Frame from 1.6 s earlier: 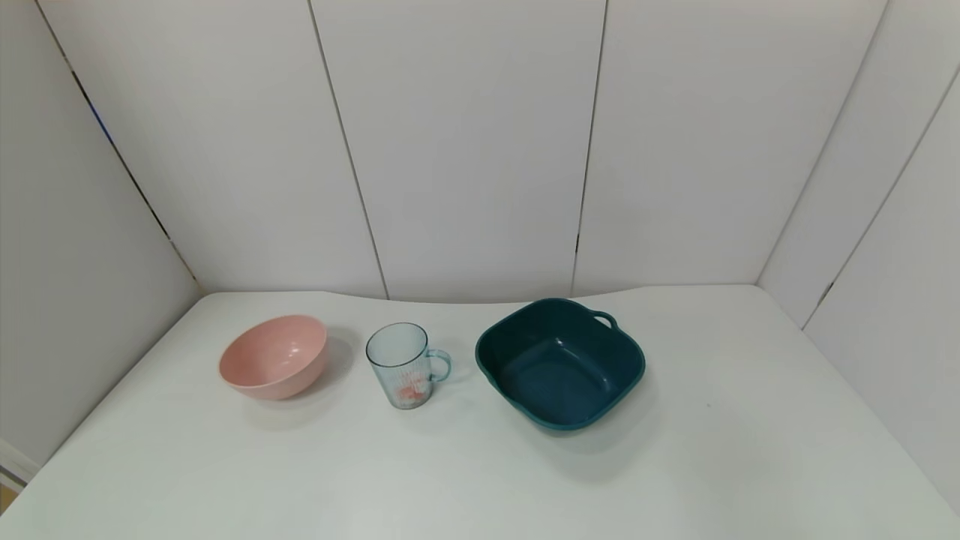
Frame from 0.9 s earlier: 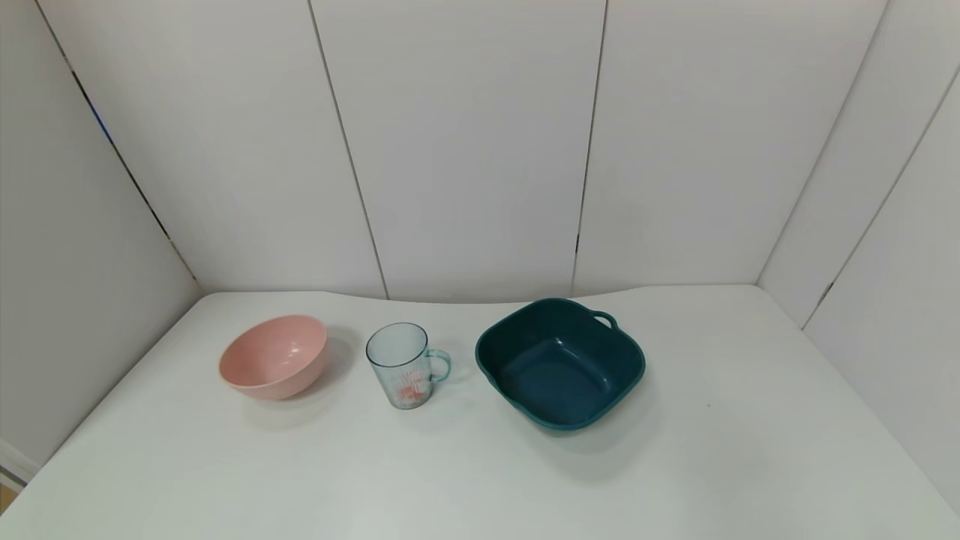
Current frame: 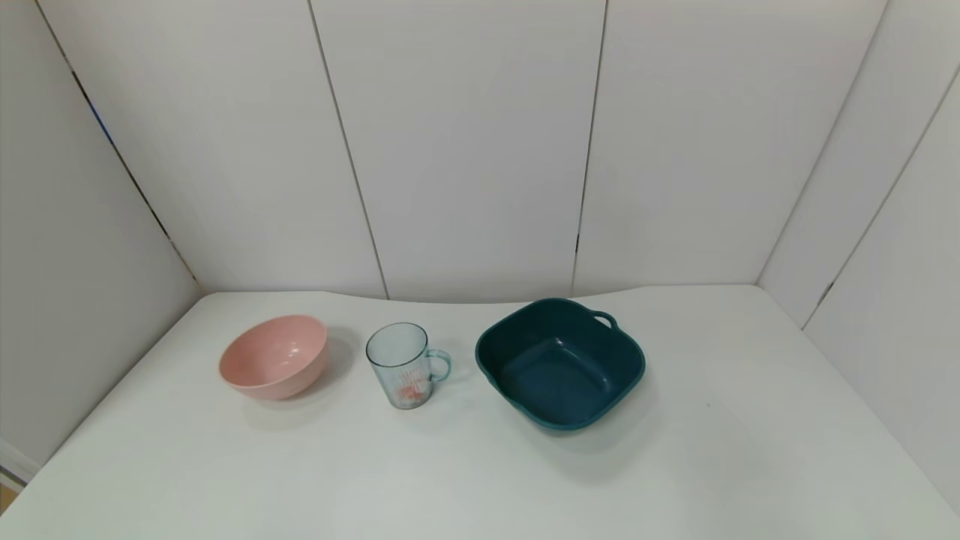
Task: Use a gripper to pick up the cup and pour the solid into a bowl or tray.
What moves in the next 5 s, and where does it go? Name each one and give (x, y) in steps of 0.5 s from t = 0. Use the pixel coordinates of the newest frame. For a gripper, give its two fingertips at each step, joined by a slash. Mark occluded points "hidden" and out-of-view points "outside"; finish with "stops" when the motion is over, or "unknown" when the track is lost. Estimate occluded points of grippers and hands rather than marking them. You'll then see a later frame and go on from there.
robot's left gripper: outside outside/(69, 526) (111, 425)/(209, 457) (221, 406)/(300, 430) (294, 402)/(361, 425) (331, 395)/(392, 414) (345, 387)/(404, 403) (355, 388)/(412, 403) (361, 372)/(418, 385) (369, 363)/(425, 376) (374, 361)/(430, 373)

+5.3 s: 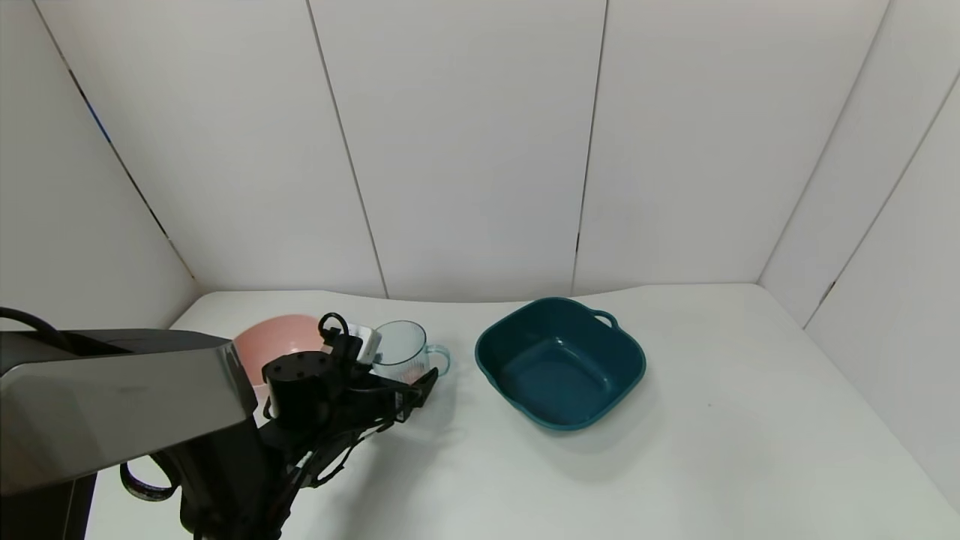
transparent blue cup: (402, 361) (402, 361) (402, 361) (402, 360) (401, 356) (398, 336) (414, 315) (434, 299) (454, 293) (469, 299) (478, 306)
robot's left gripper: (376, 358)/(432, 371) (377, 356)/(433, 368) (381, 355)/(433, 366) (385, 355)/(427, 364) (383, 353)/(425, 363) (373, 334)/(418, 347) (384, 298)/(428, 318) (407, 279)/(448, 309) (422, 267)/(459, 304) (444, 271)/(472, 314) (448, 281)/(472, 326)

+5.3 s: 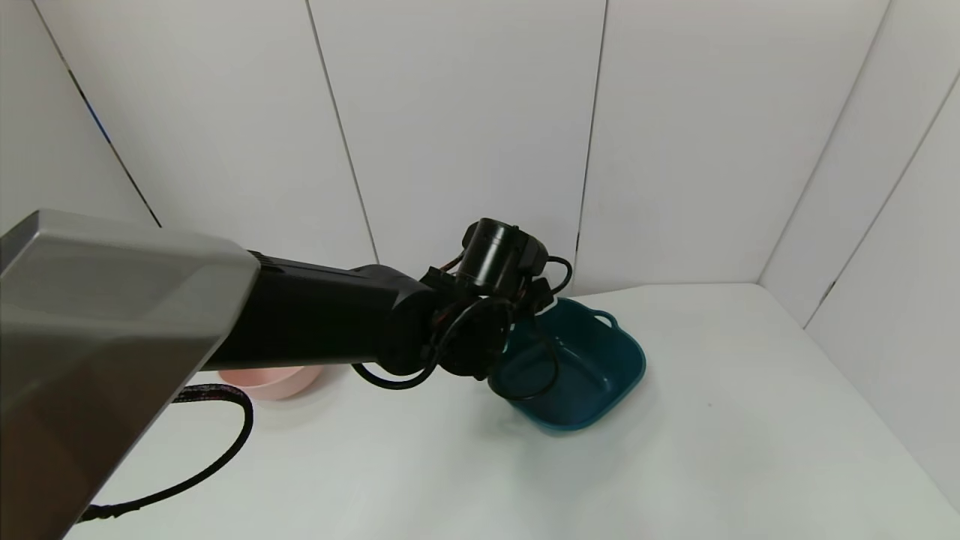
robot's left gripper: (451, 283)/(471, 331) (456, 287)/(472, 337) (454, 283)/(465, 335) (451, 280)/(457, 334) (459, 280)/(459, 334) (461, 286)/(458, 340) (459, 286)/(453, 341) (468, 288)/(459, 343) (472, 282)/(463, 336) stops

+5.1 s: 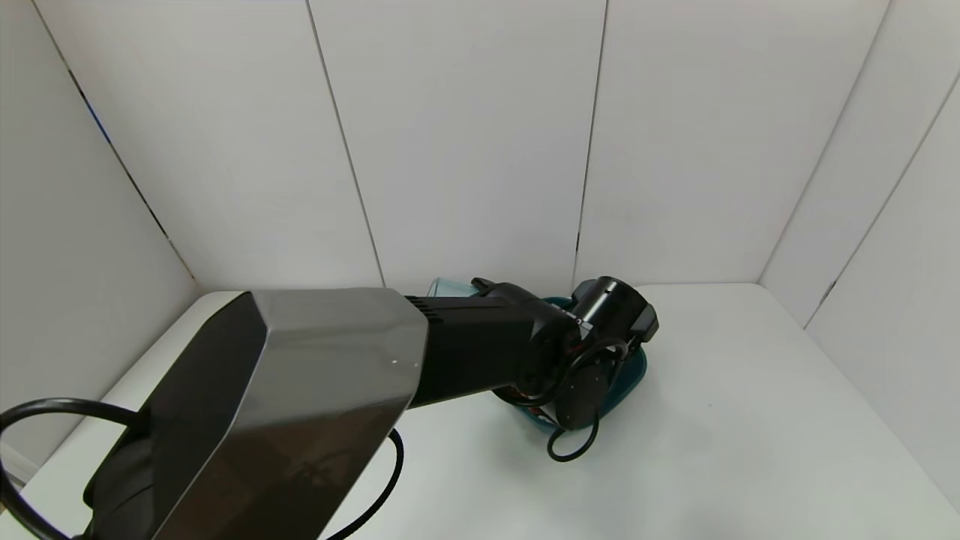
transparent blue cup: (471, 312) (471, 312) (471, 296) (445, 285) (416, 275) (386, 265) (394, 288) (398, 311) (394, 333) (394, 350) (394, 356)
robot's left gripper: (475, 281)/(458, 335) (475, 280)/(458, 334) (474, 262)/(467, 317) (446, 252)/(461, 308) (387, 273)/(433, 312) (352, 256)/(411, 276) (359, 263)/(414, 268) (370, 308)/(421, 308) (369, 333)/(417, 332) (371, 354)/(417, 353) (370, 359)/(416, 358)

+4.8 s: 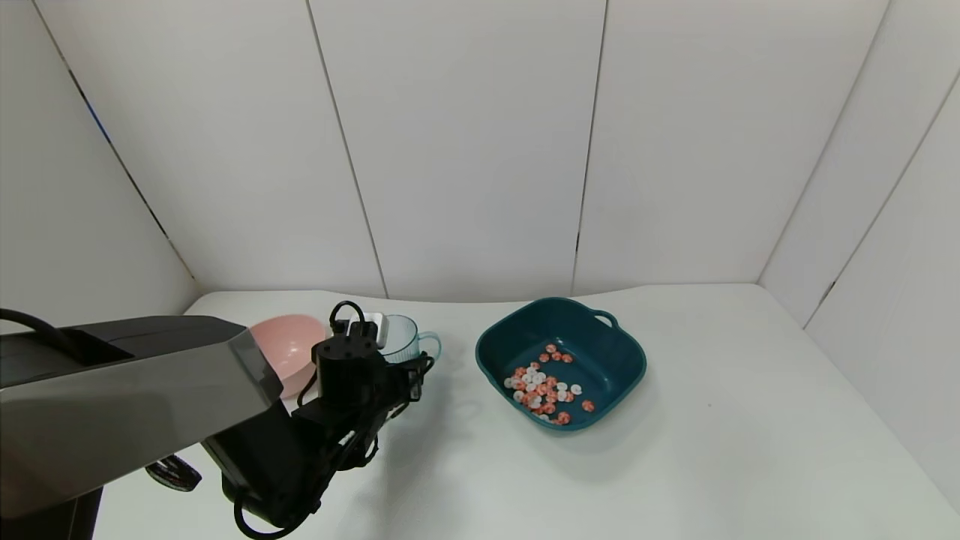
robot's left gripper: (371, 357)/(417, 356) (366, 360)/(419, 360) (361, 362)/(419, 361) (349, 361)/(412, 361) (338, 360)/(404, 361) (321, 351)/(394, 357) (264, 349)/(350, 367) (178, 368)/(276, 396) (32, 419)/(151, 456) outside outside

